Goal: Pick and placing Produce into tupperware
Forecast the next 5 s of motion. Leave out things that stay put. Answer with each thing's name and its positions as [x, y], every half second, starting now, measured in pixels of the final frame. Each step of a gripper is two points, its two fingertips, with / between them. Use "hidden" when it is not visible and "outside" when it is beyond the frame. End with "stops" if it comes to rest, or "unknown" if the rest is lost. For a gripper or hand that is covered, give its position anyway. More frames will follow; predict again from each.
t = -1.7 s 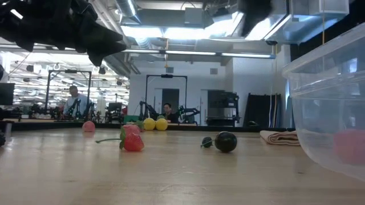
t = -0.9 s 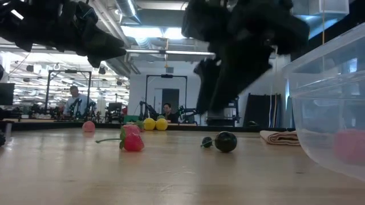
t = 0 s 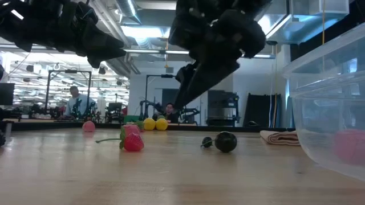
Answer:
large dark cherry: [226, 142] [226, 142] [226, 142] [226, 142] [226, 142] [226, 142] [230, 142] [234, 142] [218, 117] hidden hidden
robot's left gripper: [126, 53]/[124, 45] [126, 56]/[125, 50] [125, 62]/[124, 56] [123, 68]/[122, 63] [122, 70]/[121, 65] [122, 70]/[121, 64] [122, 70]/[121, 64] [122, 70]/[121, 64] [122, 70]/[121, 65] [119, 75]/[119, 71] [118, 78]/[117, 74]
robot's right gripper: [188, 98]/[176, 107] [253, 110]/[218, 111] [237, 108]/[201, 100] [243, 109]/[203, 95] [259, 149]/[213, 137] [253, 152]/[210, 145] [255, 154]/[214, 146] [245, 152]/[224, 148] [216, 140]/[199, 137] [251, 60]/[238, 69] [313, 71]/[299, 79]

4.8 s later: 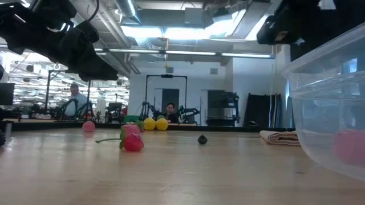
small dark berry: [202, 140] [202, 140] [202, 140] [202, 140] [202, 140] [202, 140] [202, 140] [202, 140] [201, 140] [197, 124] [207, 86]
clear plastic tupperware: [333, 104] [330, 104] [328, 104] stops
pinkish-red fruit: [352, 147] [354, 146] [356, 144] stops
robot's right gripper: [356, 55]/[330, 69] [309, 72]/[294, 80] [318, 61]/[298, 75] [225, 20]/[212, 30] [216, 95]/[200, 99] [212, 115]/[196, 116] [204, 120]/[189, 118] [204, 143]/[189, 141] [200, 147]/[193, 146] [201, 148]/[196, 147] [198, 82]/[196, 83]

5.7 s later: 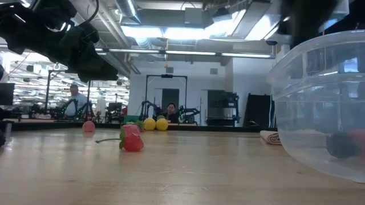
large dark cherry: [342, 145] [342, 145] [337, 145] [334, 145] stops
small dark berry: [297, 72] hidden hidden [306, 150] [323, 151] stops
robot's left gripper: [118, 78]/[118, 73] [118, 78]/[118, 73] [118, 78]/[118, 73] [118, 78]/[118, 73] [118, 79]/[118, 72] [123, 68]/[123, 60] [126, 60]/[126, 52] [127, 54]/[129, 40] [137, 37]/[137, 22] [159, 68]/[155, 59] [163, 93]/[144, 88]
robot's right gripper: [304, 40]/[301, 47] outside/[358, 114] outside [288, 11]/[268, 27] [184, 17]/[177, 23] [209, 39]/[200, 48] [232, 39]/[228, 48] [234, 44]/[233, 51] [231, 42]/[232, 49] [229, 38]/[231, 46] [230, 38]/[231, 46]

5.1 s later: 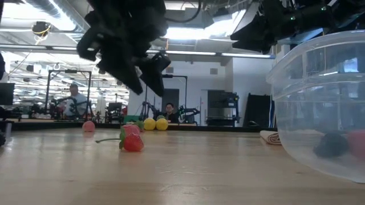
pink raspberry: [131, 133] [131, 133] [131, 133] [134, 130] [162, 107] [211, 55] [223, 35] [229, 26] [230, 22] [236, 20] [248, 15]
robot's left gripper: [161, 96]/[140, 93] [156, 115]/[129, 116] [145, 139]/[122, 141] [138, 140]/[126, 140] [169, 113]/[166, 112] [213, 55]/[213, 56] [227, 37]/[228, 37] [232, 26]/[234, 26] [233, 24]/[235, 24] [232, 25]/[234, 25] [219, 47]/[220, 48]
robot's right gripper: [230, 38]/[231, 46] [229, 39]/[231, 47] [230, 40]/[232, 48] [230, 40]/[232, 48] [229, 38]/[233, 52] [229, 34]/[232, 53] [228, 23]/[230, 43] [228, 15]/[228, 35] [228, 18]/[228, 30] [228, 21]/[228, 26] [232, 21]/[231, 26]

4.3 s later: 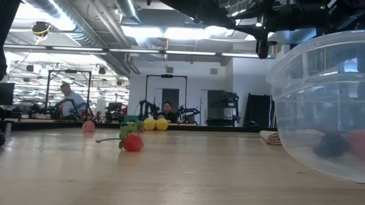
pink raspberry: [230, 23] [243, 17] [256, 11] [269, 5] [300, 42] [331, 66] [353, 98] [356, 145] [360, 146] stops
red strawberry with stem: [132, 142] [132, 142] [132, 142] [132, 142] [132, 142] [132, 142] [132, 142] [132, 142] [134, 142] [135, 142] [136, 122]
robot's left gripper: [233, 24]/[234, 24] [230, 29]/[233, 29] [205, 60]/[202, 49] [183, 69]/[178, 54] [163, 66]/[150, 46] [155, 56]/[134, 32] [156, 55]/[135, 34] [141, 101]/[124, 92] [136, 143]/[120, 145] [140, 143]/[130, 144] [135, 130]/[126, 129]
robot's right gripper: [228, 20]/[228, 27] [229, 21]/[229, 26] [250, 4]/[248, 10] [270, 1]/[268, 7] [311, 58]/[307, 63] [344, 68]/[338, 74] outside/[350, 78] outside/[346, 77] outside/[343, 74] outside/[343, 74] outside/[350, 66]

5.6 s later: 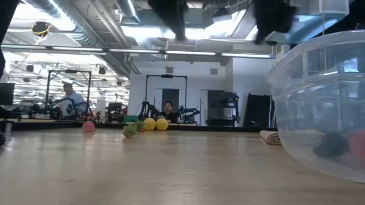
red strawberry with stem: [181, 34] hidden hidden hidden hidden hidden hidden hidden [256, 20] [285, 24] [313, 27]
robot's left gripper: [183, 38]/[181, 36] outside [195, 5]/[195, 5] [194, 15]/[196, 15] [194, 15]/[195, 15] [196, 12]/[198, 13] [196, 13]/[198, 13] [166, 36]/[168, 33] [182, 30]/[180, 16] [173, 72]/[170, 62] [162, 104]/[158, 97]
robot's right gripper: [258, 16]/[257, 43] outside outside/[209, 8] [195, 7]/[198, 22] [189, 6]/[193, 21] [189, 5]/[192, 19] [190, 10]/[191, 16] [213, 25]/[213, 30] [251, 5]/[248, 13] [282, 4]/[278, 16] [326, 38]/[318, 51]

